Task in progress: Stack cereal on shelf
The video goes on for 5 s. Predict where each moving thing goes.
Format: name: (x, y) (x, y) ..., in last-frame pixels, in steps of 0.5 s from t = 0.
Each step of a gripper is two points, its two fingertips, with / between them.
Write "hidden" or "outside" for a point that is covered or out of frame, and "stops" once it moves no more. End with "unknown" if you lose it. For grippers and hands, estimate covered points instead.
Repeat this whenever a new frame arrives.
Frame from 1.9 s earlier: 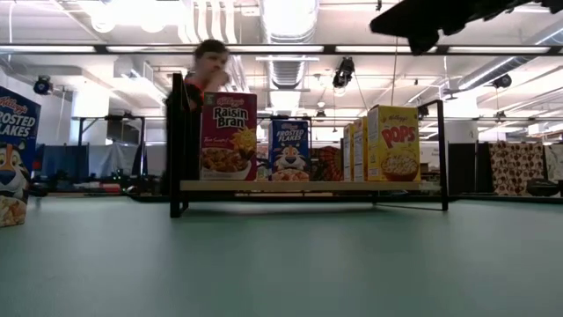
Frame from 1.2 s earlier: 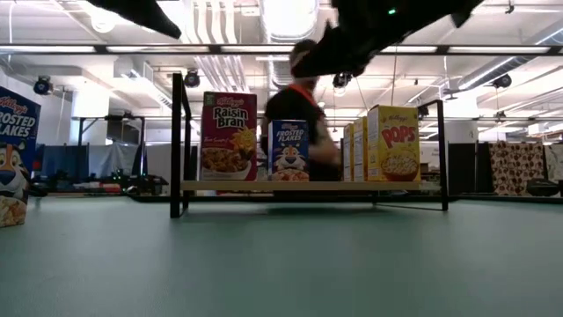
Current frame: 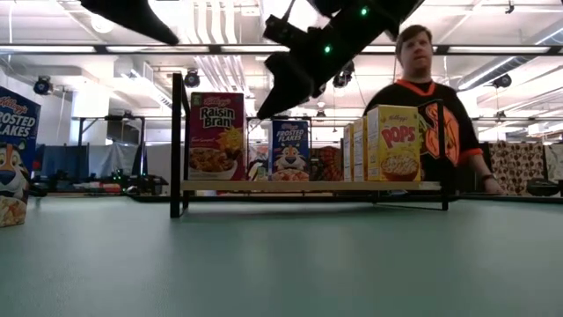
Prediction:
robot's left gripper: (178, 42)/(177, 41) (167, 55)/(167, 56) (167, 55)/(167, 56) (168, 55)/(169, 55) (172, 50)/(174, 48) (172, 50)/(174, 47) (173, 54)/(175, 52) (179, 51)/(183, 49) (212, 33)/(213, 32) (234, 51)/(236, 48) (223, 76)/(229, 73)
robot's right gripper: (259, 115)/(259, 115) (237, 63)/(237, 63) (234, 93)/(234, 93) (242, 91)/(242, 91) (240, 84)/(240, 84) (237, 86)/(238, 86) (240, 93)/(240, 93) (239, 87)/(239, 87) (287, 48)/(287, 48) (342, 42)/(342, 42) (353, 40)/(353, 41)

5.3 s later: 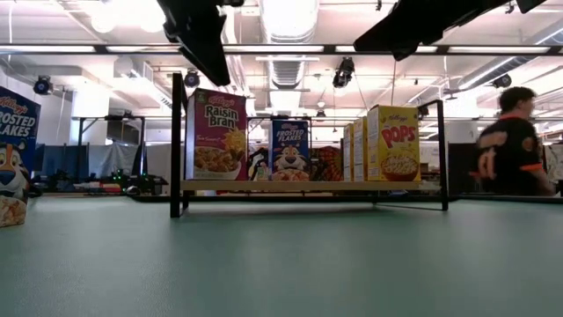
purple Raisin Bran box: (216, 135) (216, 135) (222, 134) (227, 134) (226, 135) (225, 136) (224, 137) (222, 137) (224, 137) stops
robot's left gripper: (222, 84)/(228, 84) (221, 97)/(229, 96) (223, 112)/(230, 109) (235, 107)/(235, 107) (227, 114)/(228, 114) (231, 113)/(236, 111) (233, 113)/(239, 110) (229, 115)/(233, 114) (232, 115)/(239, 111) (235, 113)/(239, 112) (230, 116)/(237, 112)

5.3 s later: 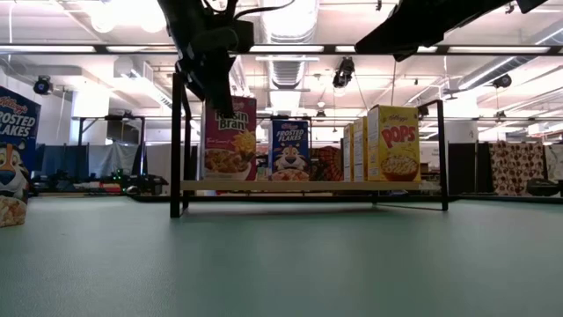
blue Frosted Flakes box: (11, 157) (11, 157) (11, 157) (11, 157) (11, 157) (11, 157) (12, 157) (17, 157) (20, 153) (91, 58) hidden
robot's left gripper: (224, 118)/(230, 115) (223, 88)/(228, 83) (209, 50)/(207, 38) (110, 50)/(123, 38) (20, 55)/(55, 54) outside/(33, 60) outside/(11, 108) outside/(10, 123) outside outside/(6, 41) outside
robot's right gripper: (355, 45)/(355, 45) (355, 45)/(355, 45) (355, 45)/(355, 45) (355, 45)/(355, 45) (358, 51)/(358, 51) (361, 57)/(361, 57) (361, 57)/(361, 57) (362, 58)/(362, 58) (362, 58)/(362, 58) (362, 59)/(362, 59) (383, 68)/(383, 68)

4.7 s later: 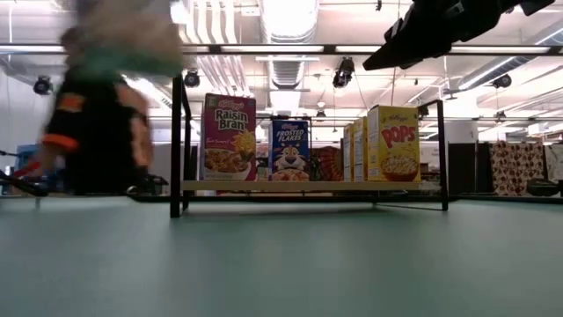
blue Frosted Flakes box: (126, 11) hidden (307, 42) (308, 86) (304, 113) (295, 140) (300, 143) stops
robot's left gripper: outside outside (289, 27)/(291, 19) (292, 68)/(294, 66) (292, 94)/(294, 92) (283, 118)/(286, 118) (289, 126)/(292, 126) (288, 128)/(290, 127) (286, 129)/(289, 129) (289, 102)/(294, 99) (296, 54)/(297, 43)
robot's right gripper: (364, 61)/(364, 61) (399, 52)/(398, 52) (452, 7)/(452, 7) outside outside outside outside outside outside outside outside

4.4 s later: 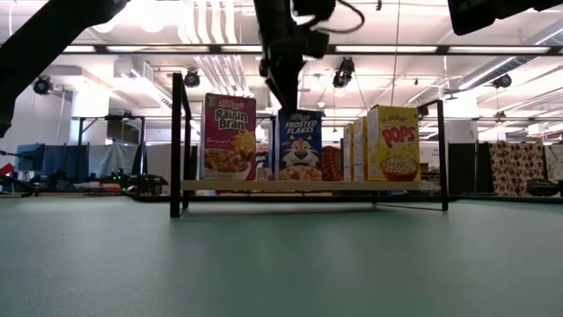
robot's left gripper: (289, 112)/(293, 110) (295, 65)/(298, 55) (259, 18)/outside outside (197, 20)/(177, 10) (90, 67)/(66, 64) (32, 95)/outside (26, 78)/outside outside outside outside

